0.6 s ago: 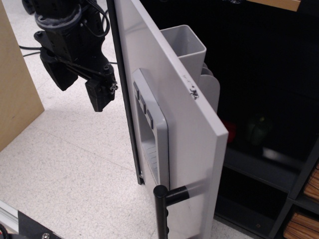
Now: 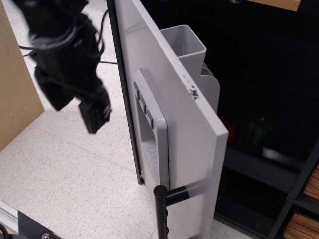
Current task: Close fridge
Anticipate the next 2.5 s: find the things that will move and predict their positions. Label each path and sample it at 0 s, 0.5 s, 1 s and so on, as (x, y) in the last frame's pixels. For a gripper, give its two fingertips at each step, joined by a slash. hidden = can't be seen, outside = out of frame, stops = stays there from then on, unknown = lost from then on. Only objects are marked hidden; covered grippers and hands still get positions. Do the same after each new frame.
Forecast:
gray toy fridge door: (170, 128) (170, 128) (193, 127) (208, 118) (213, 110) (213, 106)
black robot gripper: (58, 110)/(93, 133) (102, 120)/(136, 148) (156, 128)/(192, 155) (196, 119)/(234, 140) (222, 110)/(261, 126) (227, 105)/(266, 121)

